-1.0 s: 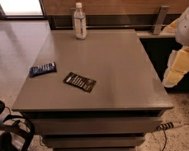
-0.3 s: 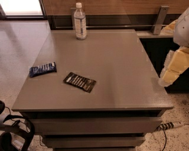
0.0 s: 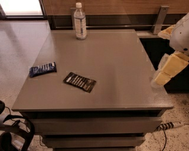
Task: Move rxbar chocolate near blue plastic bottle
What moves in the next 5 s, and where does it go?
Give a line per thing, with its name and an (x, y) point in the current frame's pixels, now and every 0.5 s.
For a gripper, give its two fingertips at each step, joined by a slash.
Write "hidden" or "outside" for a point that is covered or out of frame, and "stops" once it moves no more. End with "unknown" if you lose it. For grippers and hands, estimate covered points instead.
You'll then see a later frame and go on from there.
robot gripper: (154, 85)/(159, 35) (135, 85)/(147, 39) (119, 86)/(135, 46) (108, 89)/(125, 50) (96, 93)/(114, 53) (86, 90)/(104, 54) (85, 89)/(103, 55) (79, 92)/(100, 58) (74, 95)/(97, 64) (74, 94)/(91, 67) (74, 90)/(85, 72)

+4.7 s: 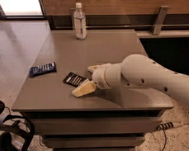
black rxbar chocolate bar: (80, 82) (78, 83) (83, 76) (91, 67) (98, 57) (102, 48) (101, 43) (100, 37) (101, 32) (100, 34) (100, 36)
robot gripper: (73, 93)/(89, 69) (74, 88)/(83, 74) (80, 80)/(86, 70) (88, 69)/(94, 60) (96, 59)/(101, 51) (100, 50)/(104, 42) (100, 45)/(103, 38) (98, 39)/(102, 33) (97, 32)/(100, 28) (97, 35)/(100, 31) (96, 37)/(99, 33)

